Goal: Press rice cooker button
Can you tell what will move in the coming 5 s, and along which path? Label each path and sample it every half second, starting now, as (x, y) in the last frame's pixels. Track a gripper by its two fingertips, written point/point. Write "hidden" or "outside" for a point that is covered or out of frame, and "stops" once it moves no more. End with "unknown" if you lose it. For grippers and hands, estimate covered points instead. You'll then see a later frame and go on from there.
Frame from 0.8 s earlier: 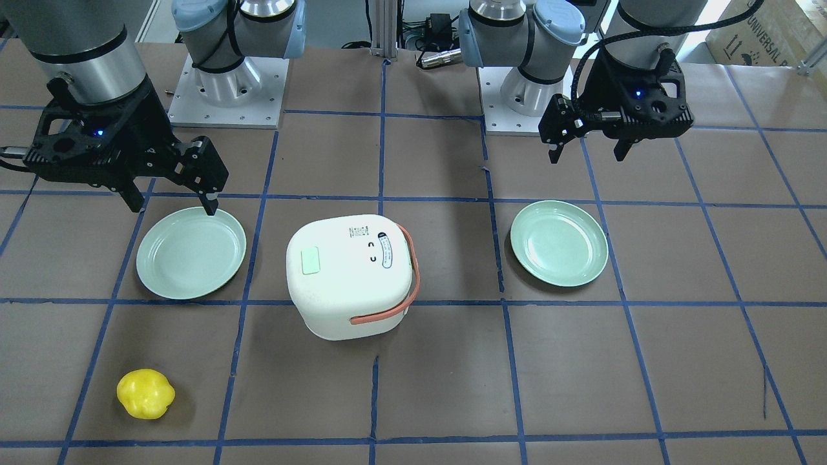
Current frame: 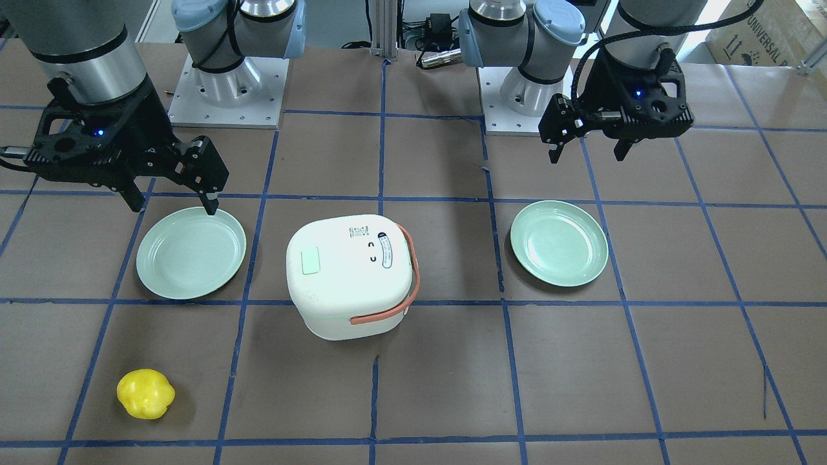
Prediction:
robot's right gripper: (210, 211)/(142, 207) (210, 211)/(144, 207) (204, 219)/(181, 218) (254, 236)/(253, 236) (279, 249)/(279, 249) (291, 256)/(291, 256) (298, 261)/(298, 261) (306, 263)/(306, 263) (307, 269)/(307, 269) (306, 270)/(306, 270) (311, 249)/(288, 252)

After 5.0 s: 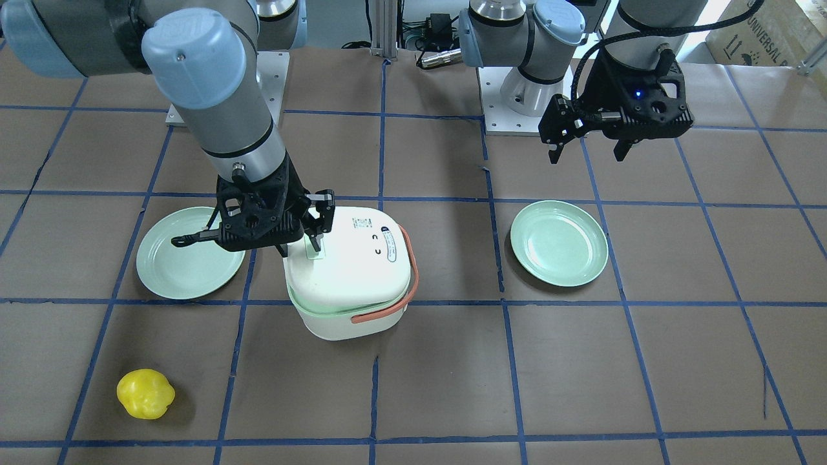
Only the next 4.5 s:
robot's right gripper: (311, 250)/(289, 253) (300, 234)/(233, 242) (247, 247)/(177, 250) (214, 253)/(144, 252) (204, 246)/(132, 243) (208, 234)/(137, 232) (206, 217)/(133, 214) (212, 211)/(141, 209) (218, 198)/(150, 195) (219, 196)/(151, 194)

